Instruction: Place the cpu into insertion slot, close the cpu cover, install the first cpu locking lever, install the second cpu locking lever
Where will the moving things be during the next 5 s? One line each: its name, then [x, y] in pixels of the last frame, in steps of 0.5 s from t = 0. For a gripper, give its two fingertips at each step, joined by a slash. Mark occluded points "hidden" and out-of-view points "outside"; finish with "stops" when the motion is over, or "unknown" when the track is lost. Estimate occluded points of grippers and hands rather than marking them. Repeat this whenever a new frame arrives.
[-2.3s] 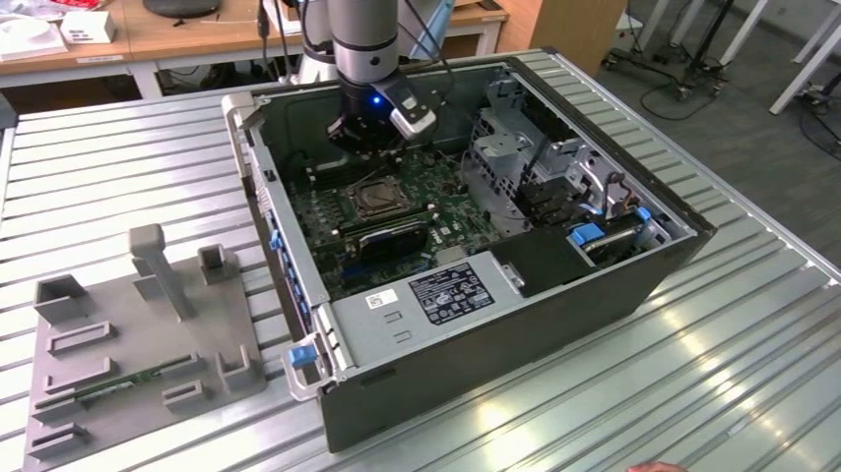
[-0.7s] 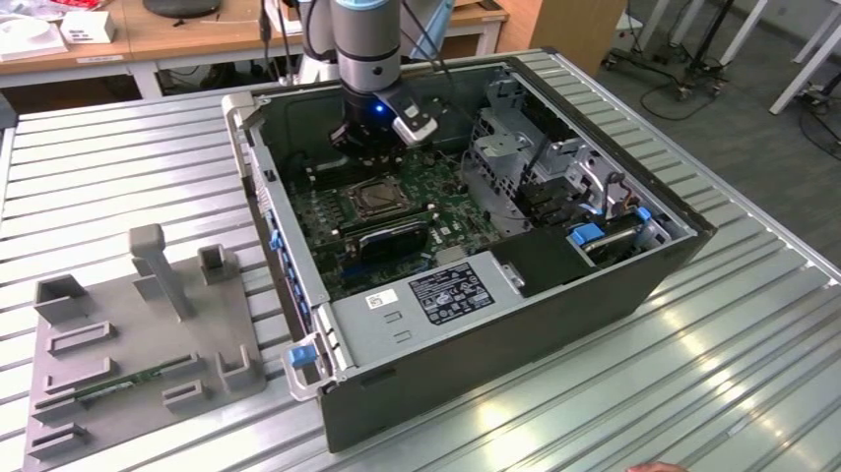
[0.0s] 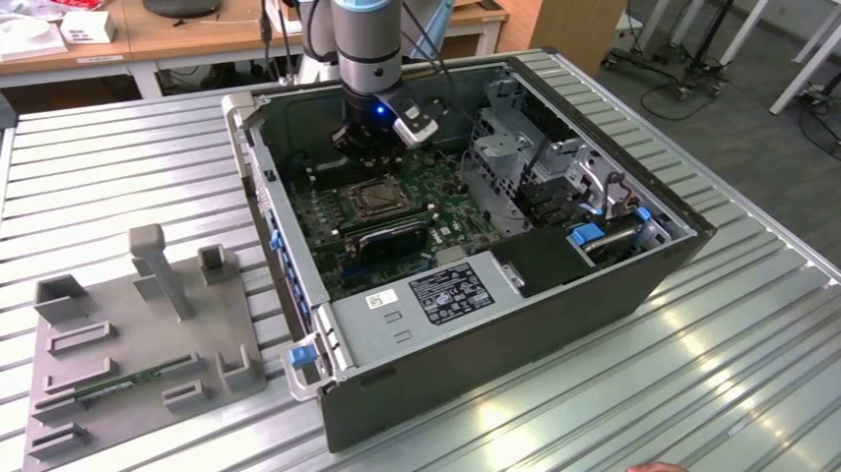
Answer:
gripper: [380, 175]/[379, 175] [380, 176]/[380, 176] [381, 177]/[380, 177] [380, 176]/[380, 176] [379, 175]/[379, 175] [378, 173]/[378, 173] [377, 172]/[377, 172] [378, 170]/[377, 171] [378, 165]/[377, 165] [378, 158]/[378, 158] [378, 151]/[378, 151]

